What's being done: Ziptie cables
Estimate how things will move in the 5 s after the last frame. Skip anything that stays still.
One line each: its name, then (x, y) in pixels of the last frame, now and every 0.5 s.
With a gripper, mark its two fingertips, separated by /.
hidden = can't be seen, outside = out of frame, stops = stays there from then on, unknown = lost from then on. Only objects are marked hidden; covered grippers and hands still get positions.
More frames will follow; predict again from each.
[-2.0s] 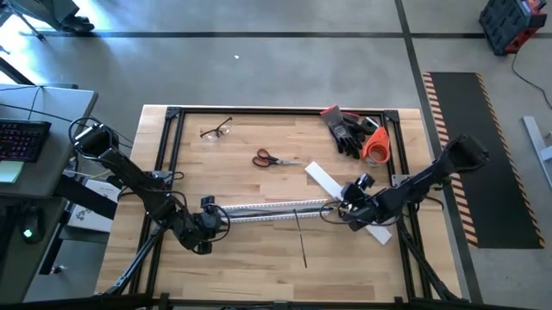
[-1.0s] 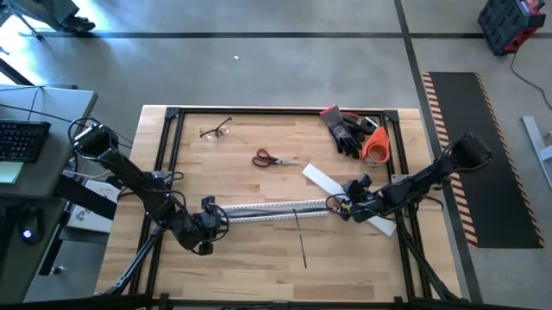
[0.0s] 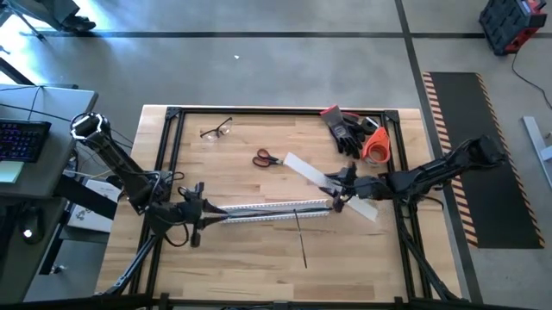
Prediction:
white flat duct cover: (330, 187) (314, 186) (298, 185) (288, 184) stops
robot's left gripper: (227, 214)/(227, 217) (220, 201)/(220, 201) (214, 204)/(214, 204) (223, 209)/(223, 209) (241, 193)/(241, 193) (247, 177)/(249, 185) (250, 184)/(251, 192) (250, 188)/(250, 188) (250, 183)/(250, 183) stops
robot's right gripper: (320, 187)/(324, 177) (286, 200)/(287, 196) (269, 198)/(269, 195) (289, 178)/(290, 173) (293, 180)/(293, 179) (290, 179)/(290, 179) (288, 182)/(288, 182) (285, 182)/(285, 182) (284, 182)/(284, 182) (284, 186)/(284, 177) (290, 187)/(290, 185)

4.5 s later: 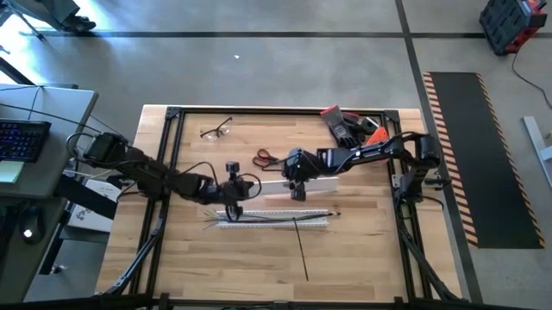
robot's left gripper: (253, 183)/(253, 183) (253, 183)/(253, 183) (252, 174)/(254, 177) (256, 182)/(257, 185) (255, 182)/(257, 188) (255, 183)/(257, 189) (255, 190)/(256, 196) (256, 185)/(258, 190) (256, 176)/(258, 181) stops
robot's right gripper: (284, 186)/(284, 177) (290, 187)/(290, 185) (294, 173)/(294, 173) (295, 178)/(295, 178) (296, 187)/(296, 182) (301, 196)/(297, 184) (286, 195)/(283, 182) (280, 193)/(277, 180) (279, 192)/(275, 176) (280, 195)/(277, 184) (275, 192)/(274, 181)

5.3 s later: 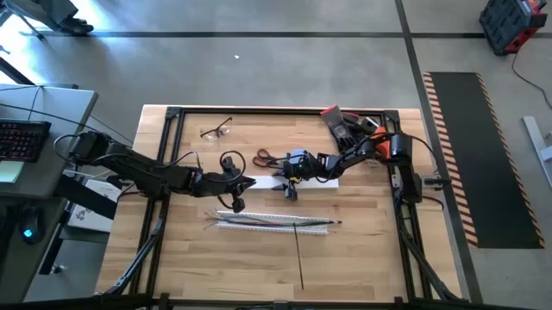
white flat duct cover: (285, 183) (285, 182) (281, 195) (276, 208) (271, 214) (269, 215) (270, 216) stops
robot's left gripper: (255, 181)/(256, 182) (252, 181)/(252, 181) (234, 167)/(234, 167) (224, 181)/(224, 181) (214, 201)/(214, 201) (214, 209)/(214, 209) (218, 215)/(218, 215) stops
robot's right gripper: (273, 187)/(273, 177) (271, 187)/(272, 177) (269, 197)/(269, 185) (259, 213)/(259, 200) (251, 220)/(251, 208) (253, 224)/(254, 212) stops

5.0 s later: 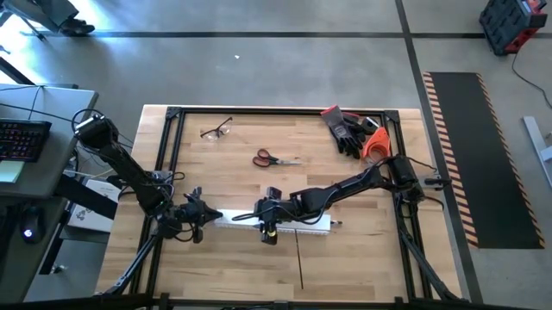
robot's left gripper: (222, 216)/(222, 216) (223, 217)/(223, 217) (225, 222)/(225, 222) (225, 224)/(225, 224) (225, 224)/(225, 224) (225, 223)/(225, 223) (225, 223)/(225, 223) (226, 226)/(226, 226) stops
robot's right gripper: (254, 225)/(256, 212) (254, 227)/(256, 215) (255, 228)/(256, 215) (253, 227)/(255, 214) (254, 230)/(256, 217) (253, 230)/(255, 218) (255, 231)/(257, 219) (254, 232)/(255, 220) (256, 233)/(257, 221) (256, 233)/(257, 222) (255, 227)/(255, 226)

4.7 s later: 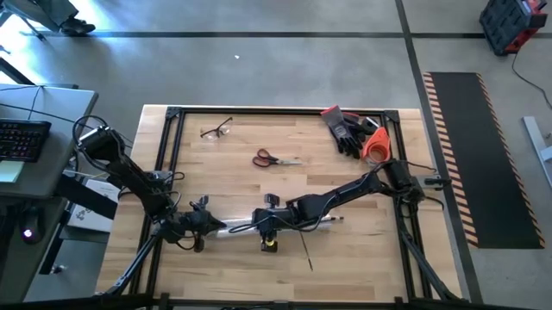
white flat duct cover: (273, 227) (274, 225) (274, 224) (275, 224) (275, 224) (275, 225) (276, 226) (279, 220) (284, 208) stops
white slotted cable duct: (273, 226) (274, 226) (274, 226) (274, 226) (275, 226) (275, 226) (276, 228) (279, 222) (283, 211) stops
bundle of cables: (276, 225) (276, 225) (276, 225) (276, 225) (276, 225) (276, 225) (277, 227) (280, 221) (283, 210) stops
robot's left gripper: (226, 227)/(226, 227) (225, 240)/(225, 240) (214, 232)/(213, 237) (220, 226)/(220, 231) (223, 228)/(223, 231) (226, 227)/(226, 227) (230, 226)/(230, 226) (236, 214)/(236, 214) (239, 208)/(239, 208) stops
robot's right gripper: (255, 228)/(256, 225) (257, 229)/(257, 226) (258, 229)/(257, 220) (257, 229)/(257, 221) (256, 229)/(256, 221) (257, 234)/(257, 224) (258, 241)/(256, 227) (284, 228)/(285, 214) (278, 219)/(278, 200) (282, 219)/(280, 200) (282, 220)/(280, 204)

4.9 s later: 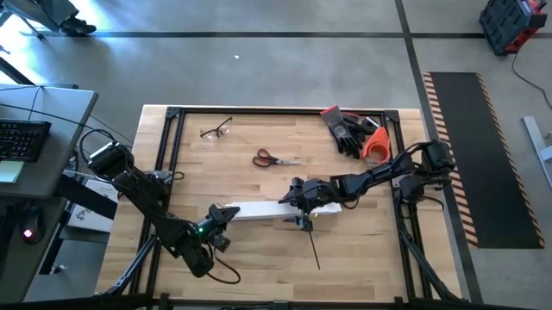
white flat duct cover: (284, 208) (285, 211) (285, 200) (284, 195) (282, 195) (278, 188) (277, 193) (282, 195) (290, 195) (299, 202) (305, 236)
white slotted cable duct: (283, 211) (284, 213) (284, 203) (282, 198) (277, 199) (273, 198) (271, 208) (270, 215) (271, 218) (273, 220) (279, 207)
bundle of cables: (283, 210) (284, 212) (284, 202) (281, 198) (276, 199) (273, 198) (272, 207) (272, 214) (272, 219) (274, 220) (279, 206)
black zip tie: (311, 241) (311, 244) (307, 232) (304, 227) (304, 229) (299, 222) (301, 227) (302, 236) (301, 246) (302, 248) (296, 241)
robot's left gripper: (239, 209)/(239, 209) (240, 210)/(240, 210) (238, 210)/(238, 213) (224, 210)/(225, 219) (228, 219)/(229, 228) (229, 223)/(231, 232) (233, 218)/(234, 226) (247, 219)/(247, 229) (246, 228)/(246, 229) (253, 221)/(253, 226) (261, 194)/(263, 202)
robot's right gripper: (282, 220)/(280, 203) (281, 219)/(279, 207) (280, 214)/(279, 202) (280, 202)/(280, 189) (278, 202)/(277, 190) (273, 195)/(272, 182) (277, 203)/(275, 190) (273, 204)/(272, 191) (279, 202)/(278, 189) (294, 211)/(293, 198) (300, 252)/(299, 239)

